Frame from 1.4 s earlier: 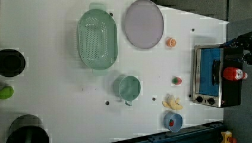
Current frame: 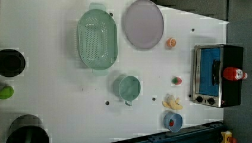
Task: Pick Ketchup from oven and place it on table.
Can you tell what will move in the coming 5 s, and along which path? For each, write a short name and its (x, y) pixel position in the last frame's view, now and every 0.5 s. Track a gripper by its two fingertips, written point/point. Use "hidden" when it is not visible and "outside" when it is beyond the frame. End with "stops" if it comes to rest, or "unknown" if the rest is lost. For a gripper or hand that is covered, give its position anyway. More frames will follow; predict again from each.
red ketchup bottle: (234, 74) (234, 74) (234, 74) (234, 75) (240, 75) (250, 72) (248, 59) (227, 49) (190, 65) (176, 71) (166, 71)
black robot gripper: outside (244, 64)/(243, 80) (233, 66)/(233, 82) (230, 68)/(230, 82) (236, 69)/(236, 82) outside (242, 45)/(250, 58) (215, 48)/(225, 60) (180, 64)/(190, 74) (167, 71)/(176, 80) (161, 69)/(171, 80)

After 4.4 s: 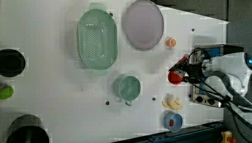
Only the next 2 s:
red ketchup bottle: (178, 71) (167, 71) stops
black robot gripper: (168, 71)/(178, 79) (160, 70)/(170, 81) (176, 55)/(187, 68) (229, 34)/(234, 52) outside

